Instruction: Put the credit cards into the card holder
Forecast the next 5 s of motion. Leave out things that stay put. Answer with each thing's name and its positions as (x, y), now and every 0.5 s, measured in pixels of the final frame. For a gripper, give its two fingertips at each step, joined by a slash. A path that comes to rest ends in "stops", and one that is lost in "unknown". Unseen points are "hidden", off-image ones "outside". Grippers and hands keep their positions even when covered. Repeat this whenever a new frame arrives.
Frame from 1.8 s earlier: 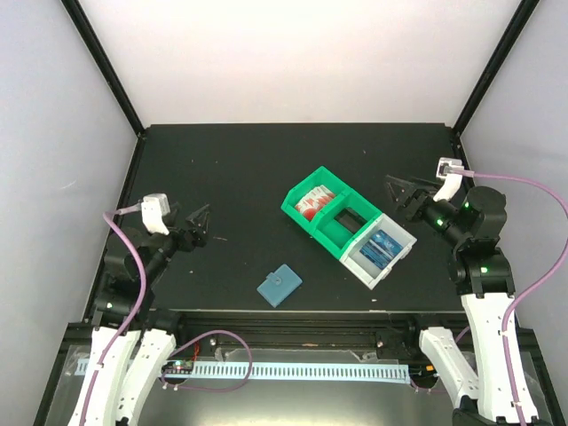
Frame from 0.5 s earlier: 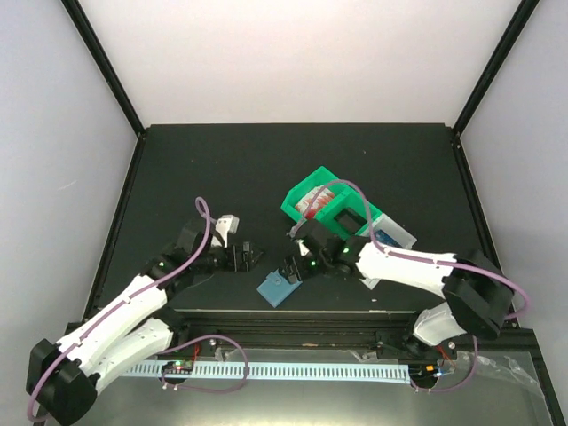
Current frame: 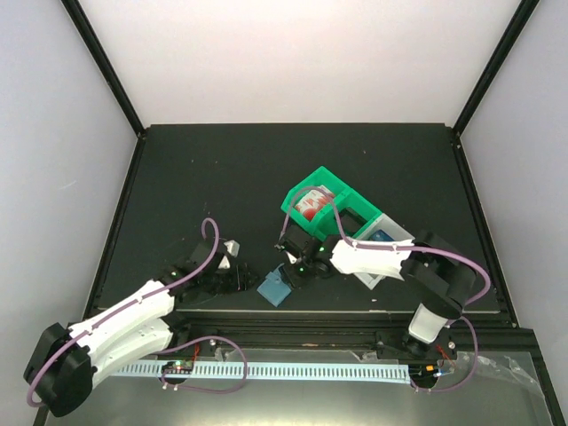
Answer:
blue card holder: (279, 285) (275, 280) (272, 275) (276, 269) (280, 266) (280, 265) (278, 263) (274, 258) (271, 255) stops
robot's left gripper: (243, 281)/(259, 278) (247, 291)/(259, 288) (254, 282)/(259, 280) (257, 261)/(259, 261) (260, 245)/(270, 244) (246, 264)/(258, 261) (251, 266)/(263, 262) (264, 264)/(272, 258) (267, 259)/(268, 259) stops
robot's right gripper: (283, 279)/(298, 270) (288, 272)/(288, 272) (289, 269)/(289, 269) (289, 277)/(290, 277) (283, 260)/(295, 257) (280, 266)/(292, 258) (279, 262)/(289, 257) (275, 257)/(283, 256) (275, 254)/(287, 252) (269, 250)/(284, 246) (273, 249)/(287, 246)

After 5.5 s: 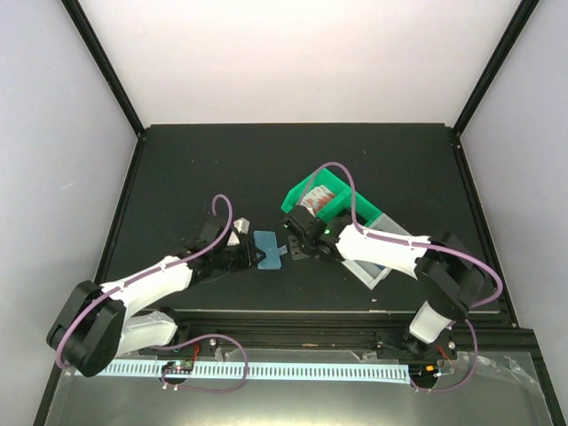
blue card holder: (268, 250) (268, 248) (269, 249) (271, 251) (272, 254) (274, 257) (276, 258) (278, 259) (280, 260) (275, 258) (274, 256)
robot's left gripper: (263, 255)/(264, 255) (263, 253)/(264, 253) (264, 254)/(265, 254) (248, 254)/(272, 250) (251, 254)/(274, 252) (255, 256)/(270, 255) (255, 257)/(270, 255) (264, 252)/(272, 250) (262, 257)/(277, 254) (261, 257)/(279, 254) (263, 258)/(274, 255)
robot's right gripper: (291, 246)/(306, 243) (281, 250)/(291, 249) (281, 247)/(281, 247) (288, 251)/(288, 251) (280, 247)/(280, 247) (285, 246)/(285, 246) (305, 248)/(305, 248) (304, 251)/(304, 251) (298, 252)/(298, 252) (288, 244)/(288, 244) (292, 245)/(292, 245)

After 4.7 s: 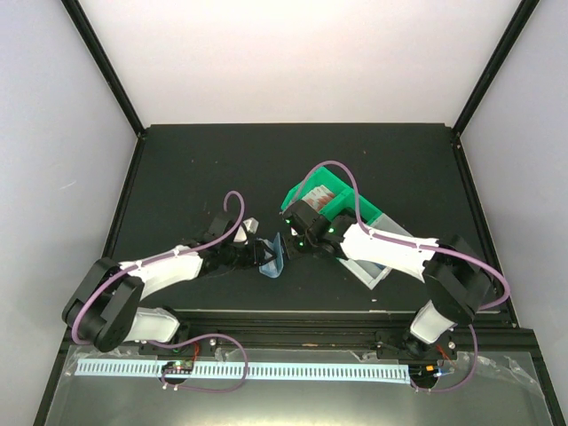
robot's left gripper: (264, 258)/(275, 256) (263, 257)/(273, 255) (264, 261)/(265, 261) (264, 260)/(265, 260) (264, 260)/(265, 260) (253, 265)/(262, 263) (246, 267)/(255, 264) (240, 264)/(249, 260) (250, 253)/(256, 251) (266, 256)/(277, 255) (267, 259)/(281, 260)
robot's right gripper: (288, 244)/(288, 244) (292, 245)/(292, 245) (293, 242)/(306, 239) (271, 252)/(277, 250) (274, 260)/(280, 258) (267, 257)/(288, 250) (265, 260)/(291, 250) (265, 260)/(290, 250) (263, 246)/(285, 240) (280, 244)/(299, 240) (323, 218)/(344, 214)

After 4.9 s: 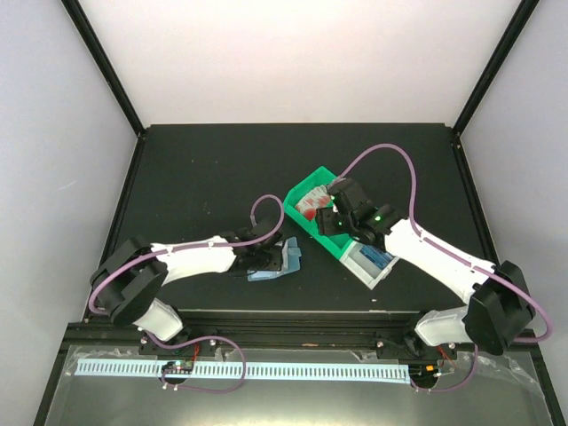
robot's right gripper: (317, 218)/(339, 215) (338, 223)/(357, 211) (336, 228)/(350, 212) (336, 225)/(350, 208) (339, 221)/(349, 209) (343, 219)/(352, 209) (346, 215)/(356, 207) (348, 213)/(359, 204) (348, 215)/(361, 207) (346, 216)/(361, 207) (345, 220)/(361, 209)

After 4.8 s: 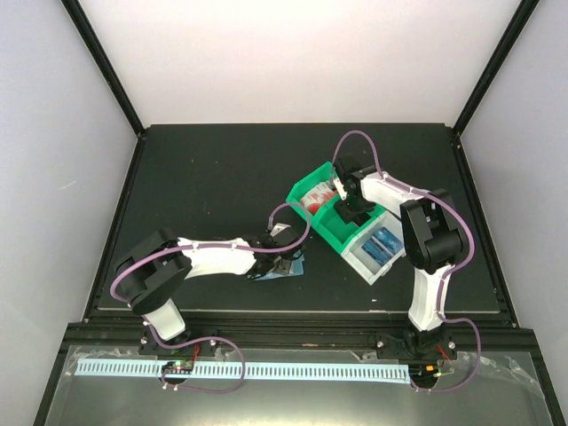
robot's left gripper: (269, 256)/(284, 260) (269, 256)/(283, 260) (268, 257)/(283, 260) (268, 257)/(283, 260) (268, 257)/(283, 260) (266, 254)/(282, 258) (288, 215)/(308, 215) (297, 214)/(317, 210) (300, 205)/(319, 199) stops
robot's right gripper: (345, 217)/(361, 207) (348, 217)/(361, 208) (349, 215)/(358, 209) (347, 213)/(361, 205) (348, 213)/(361, 204) (349, 210)/(360, 202) (351, 208)/(360, 202) (354, 207)/(364, 201) (347, 213)/(359, 203) (353, 209)/(362, 202) (353, 208)/(365, 199)

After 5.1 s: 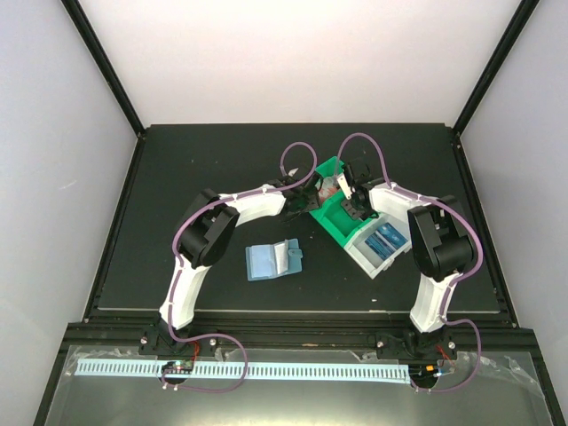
robot's right gripper: (351, 208)/(363, 199) (353, 210)/(363, 203) (354, 209)/(364, 202) (355, 209)/(367, 202) (355, 211)/(368, 204) (355, 210)/(369, 203) (356, 210)/(369, 204) (357, 210)/(370, 204) (359, 204)/(371, 199) (363, 199)/(369, 196) (370, 206)/(374, 203)

